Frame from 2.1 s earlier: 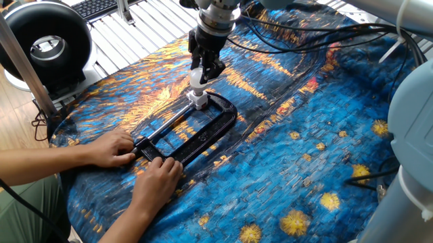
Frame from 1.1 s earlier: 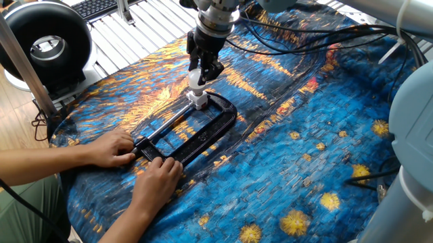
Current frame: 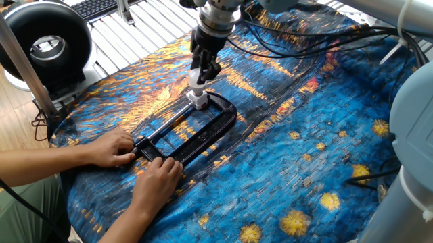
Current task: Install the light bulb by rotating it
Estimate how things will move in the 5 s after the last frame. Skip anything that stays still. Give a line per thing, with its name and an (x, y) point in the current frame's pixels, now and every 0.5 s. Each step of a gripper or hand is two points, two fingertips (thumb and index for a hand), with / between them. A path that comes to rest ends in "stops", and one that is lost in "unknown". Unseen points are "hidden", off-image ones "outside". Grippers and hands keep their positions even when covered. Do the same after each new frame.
white light bulb: (198, 81) (197, 81) (197, 81) (197, 81) (197, 81) (196, 80) (198, 81) (203, 82) (204, 83) (212, 90) (220, 93)
black C-clamp: (189, 132) (189, 132) (189, 132) (189, 132) (189, 132) (189, 132) (189, 132) (189, 132) (190, 132) (197, 138) (204, 142)
white bulb socket: (198, 99) (198, 99) (198, 99) (198, 99) (198, 99) (198, 99) (198, 99) (198, 99) (199, 99) (207, 105) (214, 109)
hand on the left: (134, 156)/(134, 145) (134, 156)/(134, 145) (134, 156)/(134, 145) (134, 156)/(134, 145) (134, 156)/(134, 145) (134, 156)/(134, 145) (134, 156)/(134, 145) (134, 156)/(134, 145) (134, 155)/(135, 144) (139, 160)/(141, 149) (146, 164)/(147, 153)
hand on the right: (140, 175)/(159, 158) (140, 175)/(159, 158) (140, 175)/(159, 158) (140, 175)/(159, 158) (140, 175)/(159, 158) (140, 175)/(159, 158) (140, 175)/(159, 158) (140, 175)/(159, 158) (140, 175)/(159, 158) (145, 180)/(164, 164) (150, 184)/(170, 168)
gripper: (197, 77)/(197, 77) (196, 77)/(196, 77) (196, 76)/(196, 76) (197, 74)/(197, 74) (196, 74)/(196, 74) (196, 75)/(196, 74) (195, 81)/(203, 71) (199, 86)/(209, 71) (200, 88)/(209, 73) (203, 87)/(202, 66) (209, 86)/(201, 65)

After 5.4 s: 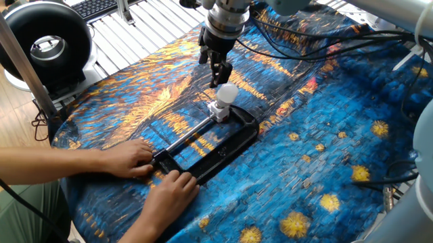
hand on the right: (154, 188)/(175, 171) (155, 190)/(178, 174) (155, 190)/(179, 175) (154, 190)/(180, 175) (154, 190)/(181, 175) (170, 164)/(196, 153) (196, 122)/(221, 115) (212, 97)/(237, 92) (211, 98)/(240, 93) (195, 123)/(221, 118) (162, 175)/(182, 170)
gripper: (212, 87)/(203, 65) (216, 88)/(205, 66) (219, 91)/(207, 68) (218, 91)/(207, 70) (213, 87)/(203, 66) (209, 86)/(198, 65) (207, 86)/(195, 66) (209, 87)/(195, 67) (211, 88)/(198, 68) (223, 91)/(210, 72) (235, 96)/(220, 77)

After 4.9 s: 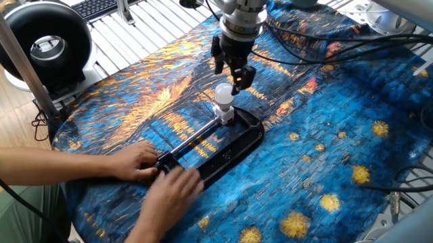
hand on the right: (162, 173)/(180, 168) (165, 183)/(188, 176) (169, 184)/(191, 179) stops
gripper: (234, 95)/(219, 76) (237, 98)/(223, 81) (235, 95)/(222, 78) (235, 98)/(224, 80) (236, 100)/(225, 83) (236, 102)/(226, 85) (236, 103)/(227, 87) (235, 104)/(227, 89) (233, 105)/(226, 90) (232, 103)/(227, 93) (228, 101)/(227, 101)

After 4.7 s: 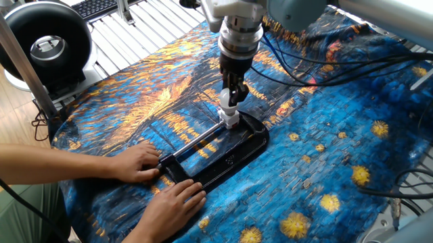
gripper: (229, 102)/(227, 97) (227, 101)/(227, 100) (227, 99)/(227, 98) (227, 98)/(227, 98) (226, 98)/(227, 98) (230, 106)/(238, 94) (233, 109)/(241, 92) (238, 110)/(241, 91) (237, 111)/(232, 91) stops

